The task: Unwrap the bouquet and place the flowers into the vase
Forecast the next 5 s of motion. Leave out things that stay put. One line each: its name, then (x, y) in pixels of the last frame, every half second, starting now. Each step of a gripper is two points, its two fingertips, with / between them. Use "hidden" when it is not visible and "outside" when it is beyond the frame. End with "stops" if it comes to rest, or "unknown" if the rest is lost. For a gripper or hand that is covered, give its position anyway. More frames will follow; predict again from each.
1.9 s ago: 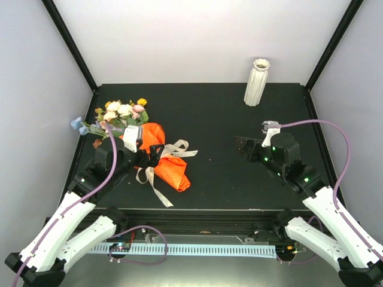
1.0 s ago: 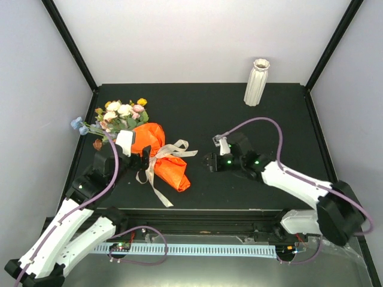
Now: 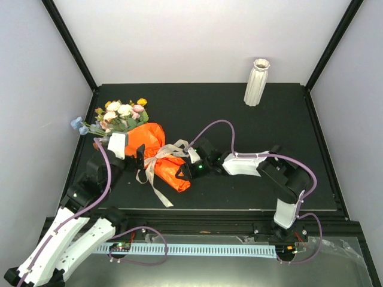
flower bouquet in orange wrapping: (139, 141) (140, 141) (148, 142) (161, 143) (167, 143) (173, 143) (177, 143) (177, 142) (176, 140) stops
cream ribbon: (163, 163) (164, 163) (172, 162) (184, 161) (190, 161) (196, 160) (198, 162) (195, 164) (191, 165) (186, 166) (186, 166)
robot's left gripper: (118, 142)/(144, 145) (119, 142)/(145, 146) (138, 152)/(158, 153) (158, 166)/(168, 165) (166, 167)/(174, 166) (170, 173)/(178, 172) (170, 172)/(178, 172) (163, 154)/(170, 152) (158, 149)/(171, 146) (147, 148)/(166, 151) (138, 148)/(159, 153)
robot's right gripper: (176, 176)/(184, 174) (179, 175)/(181, 175) (192, 172)/(192, 172) (214, 170)/(214, 170) (226, 168)/(226, 168) (229, 168)/(229, 168) (227, 171)/(227, 171) (213, 184)/(215, 183) (203, 182)/(207, 180) (201, 161)/(206, 157) (198, 156)/(201, 150)

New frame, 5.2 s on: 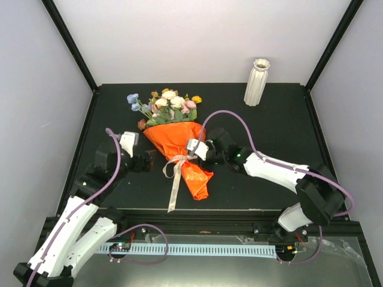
cream ribbon: (186, 166) (186, 166) (187, 165) (191, 162) (192, 161) (191, 160) (191, 160) (192, 159) (193, 159) (194, 157) (194, 156)
robot's left gripper: (133, 148)/(155, 152) (118, 146)/(142, 147) (116, 146)/(140, 146) (116, 146)/(140, 146) (116, 146)/(140, 146) (116, 146)/(140, 146) (117, 146)/(141, 146) (116, 146)/(140, 146) (130, 147)/(151, 149) (160, 166)/(171, 165) (176, 172)/(185, 174)
robot's right gripper: (189, 161)/(191, 154) (170, 172)/(175, 168) (173, 183)/(179, 181) (178, 178)/(187, 176) (177, 177)/(186, 176) (179, 176)/(182, 175) (182, 175)/(182, 175) (182, 173)/(182, 173) (186, 169)/(186, 169) (189, 166)/(189, 166) (189, 164)/(189, 164)

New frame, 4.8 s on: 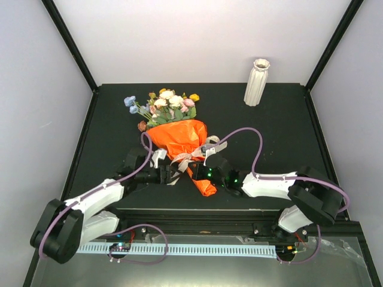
cream ribbon: (194, 156) (194, 155) (194, 155) (193, 156) (193, 156) (192, 156) (188, 159) (184, 162) (181, 164) (184, 157) (180, 150)
robot's left gripper: (173, 173)/(182, 173) (178, 168)/(187, 172) (179, 167)/(188, 174) (183, 164)/(192, 171) (184, 163)/(184, 163) (179, 162)/(179, 162) (177, 159)/(177, 159) (177, 158)/(177, 158) (175, 147)/(175, 147) (165, 134)/(165, 134) (147, 100)/(147, 100)
robot's right gripper: (189, 164)/(189, 164) (189, 165)/(189, 165) (189, 166)/(189, 166) (190, 165)/(190, 165) (189, 166)/(192, 165) (192, 162)/(200, 156) (186, 168)/(197, 162) (178, 178)/(188, 177) (186, 175)/(186, 175) (195, 172)/(195, 172) (199, 172)/(199, 172)

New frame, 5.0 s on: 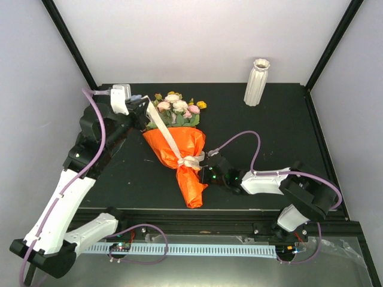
cream ribbon: (180, 149) (182, 157) (181, 163) (181, 163) (181, 163) (181, 162) (185, 159) (204, 157) (208, 150) (202, 159) (197, 160)
robot's left gripper: (146, 100)/(146, 100) (144, 116)/(144, 116) (148, 150)/(165, 150) (160, 159)/(172, 155) (163, 158)/(173, 154) (162, 159)/(172, 156) (161, 158)/(171, 155) (166, 159)/(175, 156) (171, 147)/(180, 144) (165, 149)/(176, 146) (147, 137)/(165, 139)
robot's right gripper: (199, 172)/(199, 172) (197, 171)/(202, 171) (189, 161)/(197, 156) (184, 165)/(192, 156) (188, 162)/(191, 158) (192, 155)/(192, 155) (206, 140)/(206, 140) (257, 106)/(257, 106) (295, 98)/(295, 98) (265, 123)/(273, 124) (242, 137)/(252, 140)

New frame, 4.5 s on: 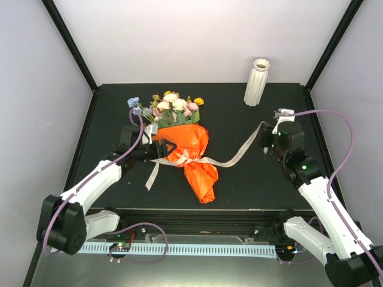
cream ribbon: (201, 160) (197, 160) stops
robot's left gripper: (165, 149)/(176, 146) (146, 137)/(164, 139) (136, 142)/(156, 149) (134, 142)/(155, 149) stops
robot's right gripper: (263, 124)/(271, 125) (242, 137)/(252, 141) (215, 145)/(224, 144) (195, 158)/(198, 151) (194, 161)/(195, 155) (191, 165)/(192, 159) (193, 159)/(193, 159) (196, 154)/(196, 153) (198, 152)/(199, 151) (199, 158)/(199, 154) (196, 161)/(197, 155)

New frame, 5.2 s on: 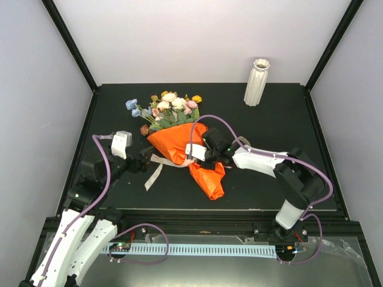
robot's right gripper: (196, 161)/(197, 155) (195, 156)/(195, 156) (196, 151)/(197, 150) (198, 148)/(198, 148) (197, 150)/(203, 149) (195, 155)/(204, 158) (191, 153)/(198, 157) (193, 152)/(199, 158) (191, 145)/(195, 151) (195, 148)/(200, 155) (189, 145)/(194, 150)

